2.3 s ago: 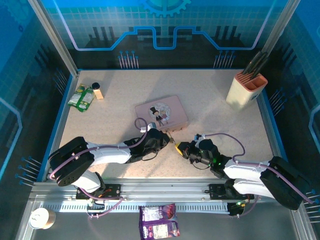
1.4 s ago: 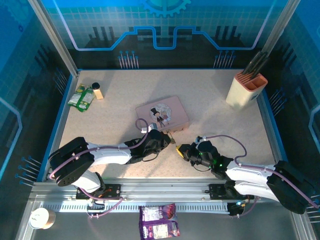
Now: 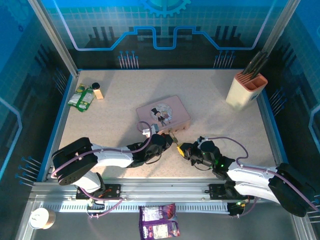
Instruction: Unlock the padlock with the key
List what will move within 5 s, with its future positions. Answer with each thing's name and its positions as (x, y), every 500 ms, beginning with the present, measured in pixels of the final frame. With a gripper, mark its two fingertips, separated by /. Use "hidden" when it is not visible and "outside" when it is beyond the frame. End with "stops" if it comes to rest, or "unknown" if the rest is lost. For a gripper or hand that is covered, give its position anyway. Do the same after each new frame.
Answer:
pink tin box: (164, 118) (163, 118) (163, 118) (163, 118) (163, 118) (162, 119) (161, 119) (161, 120) (161, 120) (161, 120) (158, 120)
brass padlock: (174, 138) (173, 138) (173, 139) (173, 139) (172, 139) (171, 140) (170, 140) hidden hidden hidden (163, 143)
robot's left gripper: (172, 138)/(172, 138) (171, 138)/(171, 138) (171, 139)/(171, 139) (171, 140)/(171, 140) (171, 140)/(171, 140) (174, 142)/(174, 142) (164, 145)/(167, 143) (167, 145)/(176, 143) (165, 144)/(174, 141) (166, 141)/(172, 140) (167, 140)/(168, 140)

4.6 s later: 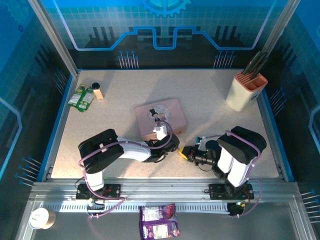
brass padlock: hidden (163, 143) (165, 136) (167, 138) (168, 138) (169, 138) (169, 137) stops
small silver key: (179, 149) (178, 149) (174, 143) (174, 151) (174, 149) (174, 148) (174, 146) (174, 145) (174, 144) stops
robot's left gripper: (169, 139)/(172, 139) (166, 140)/(167, 139) (164, 138)/(166, 138) (168, 140)/(169, 140) (169, 140)/(170, 140) (170, 140)/(171, 140) (170, 140)/(171, 139) (170, 140)/(171, 139) (170, 139)/(171, 138) stops
robot's right gripper: (180, 151)/(180, 151) (179, 152)/(179, 152) (177, 146)/(177, 146) (176, 153)/(176, 153) (174, 150)/(174, 150) (175, 149)/(175, 149) (176, 149)/(176, 149) (176, 148)/(176, 148) (176, 146)/(176, 146) stops

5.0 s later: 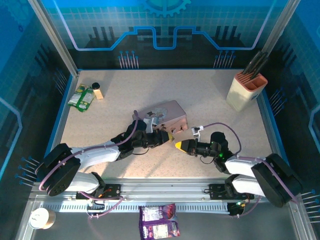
robot's left gripper: (171, 137)/(171, 137) (171, 137)/(172, 137) (172, 138)/(173, 138) (172, 138)/(173, 137) (173, 137)/(173, 137) (173, 137)/(174, 137) (173, 137)/(174, 137) (176, 135)/(176, 134) (175, 134)/(176, 134) (171, 140)/(172, 140) (165, 141)/(166, 141)
robot's right gripper: (177, 145)/(177, 145) (177, 145)/(177, 145) (178, 145)/(178, 145) (177, 145)/(178, 145) (178, 145)/(178, 145) (178, 144)/(178, 144) (178, 143)/(178, 143) (178, 138)/(178, 138) (179, 136)/(182, 138) (176, 144)/(182, 138) (170, 149)/(175, 142)

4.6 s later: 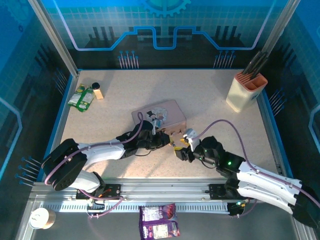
pink tin box: (159, 121) (156, 120) (152, 120) stops
brass padlock: (170, 140) (166, 139) (162, 139) stops
small silver key: (174, 145) (170, 145) (166, 145) (164, 145) (163, 144) (163, 144) (163, 144) (163, 145) stops
robot's left gripper: (170, 140)/(171, 140) (165, 142)/(166, 141) (163, 141)/(164, 140) (162, 140)/(163, 140) (162, 141)/(163, 140) (162, 141)/(163, 140) (162, 141)/(162, 140) (161, 140)/(162, 140) (162, 141)/(163, 140) (161, 141)/(165, 138) (153, 140)/(162, 135)
robot's right gripper: (175, 147)/(181, 140) (170, 148)/(174, 141) (166, 146)/(170, 140) (166, 149)/(170, 143) (165, 146)/(167, 142) (165, 145)/(167, 143) (166, 145)/(167, 144) (165, 145)/(165, 145) (165, 148)/(165, 147) stops

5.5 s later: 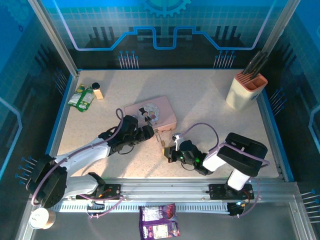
robot's left gripper: (140, 137)/(151, 132) (136, 137)/(148, 132) (129, 132)/(142, 127) (124, 129)/(138, 124) (126, 128)/(140, 123) (128, 128)/(141, 123) (128, 128)/(142, 124) (129, 128)/(142, 123) (130, 128)/(142, 123) (134, 129)/(146, 123) (138, 130)/(149, 123)
robot's right gripper: (164, 149)/(165, 149) (164, 149)/(165, 149) (163, 149)/(165, 149) (165, 147)/(168, 147) (161, 139)/(165, 139) (158, 139)/(161, 139) (155, 136)/(157, 136) (157, 135)/(157, 135) (158, 135)/(158, 135) (162, 133)/(162, 134) (166, 131)/(166, 132)

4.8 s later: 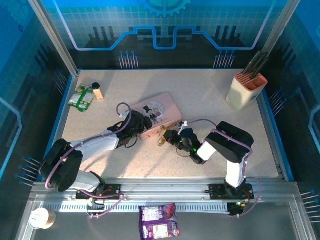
pink tin box: (155, 115) (157, 115) (157, 114) (157, 113) (159, 108) (161, 102) stops
brass padlock: (162, 137) (163, 135) (166, 130) (170, 127) (177, 127) (186, 130) (195, 138) (199, 142) stops
small silver key: (160, 145) (159, 143) (159, 137) (164, 133) (171, 132) (181, 136) (189, 142) (193, 145) stops
robot's left gripper: (137, 129)/(148, 123) (139, 130)/(150, 122) (139, 130)/(150, 122) (139, 129)/(150, 121) (140, 122)/(152, 115) (141, 109)/(154, 105) (127, 112)/(143, 109) (114, 126)/(131, 122) (98, 123)/(117, 118) (97, 120)/(115, 118) (98, 116)/(115, 114)
robot's right gripper: (164, 132)/(165, 132) (166, 130)/(167, 131) (170, 127)/(170, 128) (175, 126)/(175, 126) (182, 123)/(183, 123) (190, 129)/(190, 129) (195, 136)/(195, 136) (194, 139)/(194, 139) (198, 122)/(215, 122) (207, 122)/(225, 119) (210, 116)/(227, 114)

